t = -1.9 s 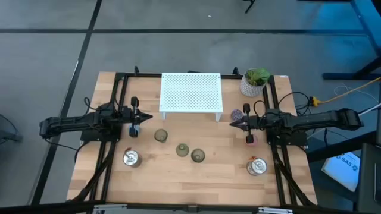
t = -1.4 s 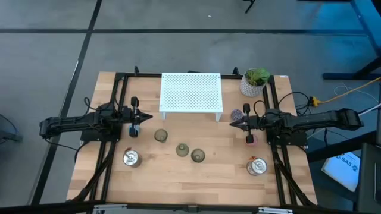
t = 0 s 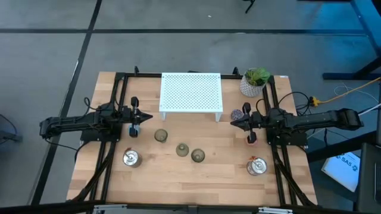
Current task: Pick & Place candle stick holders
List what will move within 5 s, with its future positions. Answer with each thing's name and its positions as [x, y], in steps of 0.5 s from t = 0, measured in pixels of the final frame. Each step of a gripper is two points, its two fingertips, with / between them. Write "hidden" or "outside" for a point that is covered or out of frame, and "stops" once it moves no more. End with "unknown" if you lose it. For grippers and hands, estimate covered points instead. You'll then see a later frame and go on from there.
purple patterned candle holder: [237, 115] [237, 115] [237, 115] [237, 115] [237, 115] [237, 115] [237, 115] [237, 115] [237, 114] [237, 108] [236, 92]
robot's right gripper: [231, 123]/[231, 123] [232, 127]/[232, 126] [231, 122]/[230, 115] [231, 124]/[234, 112] [237, 120]/[239, 107] [234, 121]/[239, 110] [234, 119]/[239, 109] [235, 120]/[240, 110] [236, 119]/[240, 111] [234, 112]/[238, 103] [234, 95]/[239, 86]

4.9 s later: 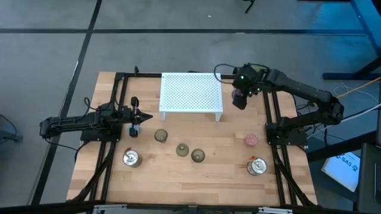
purple patterned candle holder: [237, 95] [232, 82] [217, 77] [212, 78] stops
robot's right gripper: [234, 99]/[239, 90] [228, 87]/[233, 78] [214, 82]/[219, 73] [209, 83]/[213, 74] [209, 85]/[214, 73] [221, 89]/[227, 77] [231, 106]/[237, 93] [246, 124]/[257, 114] [246, 136]/[255, 126] [246, 144]/[256, 134] [247, 144]/[256, 134]

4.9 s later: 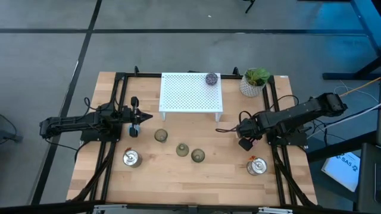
pink patterned candle holder: [251, 140] [251, 140] [251, 140] [251, 140] [250, 140] [249, 140] [243, 137] [233, 126] [222, 114] [215, 100] [213, 92]
robot's right gripper: [247, 144]/[256, 134] [246, 143]/[257, 134] [246, 144]/[257, 135] [244, 144]/[255, 135] [245, 144]/[254, 138] [243, 145]/[251, 139] [236, 145]/[244, 139] [230, 144]/[236, 137] [217, 130]/[222, 121] [213, 104]/[219, 96] [212, 96]/[219, 87]

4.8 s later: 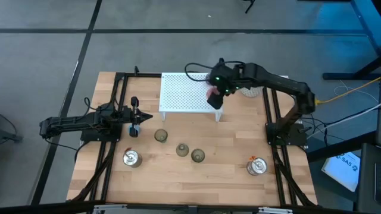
robot's right gripper: [211, 98]/[217, 89] [212, 97]/[218, 88] [211, 96]/[217, 88] [210, 98]/[216, 88] [210, 99]/[216, 88] [214, 91]/[222, 79] [216, 105]/[222, 91] [207, 139]/[208, 124] [211, 167]/[209, 151] [208, 185]/[203, 168] [198, 180]/[195, 163]

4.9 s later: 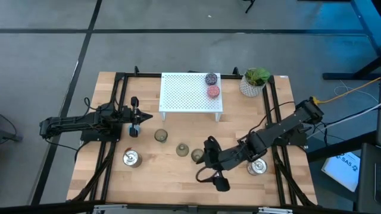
green glass candlestick holder: [198, 156] [198, 156] [198, 156] [198, 156] [198, 156] [198, 156] [198, 156] hidden [194, 138] [193, 112] [194, 88]
robot's right gripper: [200, 181]/[197, 164] [187, 182]/[184, 164] [198, 177]/[193, 160] [201, 172]/[199, 155] [202, 169]/[199, 155] [202, 162]/[201, 157] [200, 160]/[200, 159] [200, 159]/[199, 158] [196, 139]/[196, 138] [194, 115]/[194, 114] [199, 83]/[198, 82]

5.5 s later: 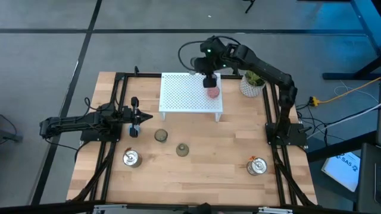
green glass candlestick holder: [195, 66] [194, 71] [193, 75] [193, 75] [192, 79] stops
robot's right gripper: [197, 70]/[196, 69] [197, 74]/[197, 73] [195, 78]/[195, 77] [195, 78]/[195, 78] [193, 83]/[193, 79] [194, 84]/[193, 78] [193, 86]/[193, 77] [192, 112]/[190, 102] [192, 139]/[190, 129] [188, 152]/[185, 141] [185, 150]/[182, 139]

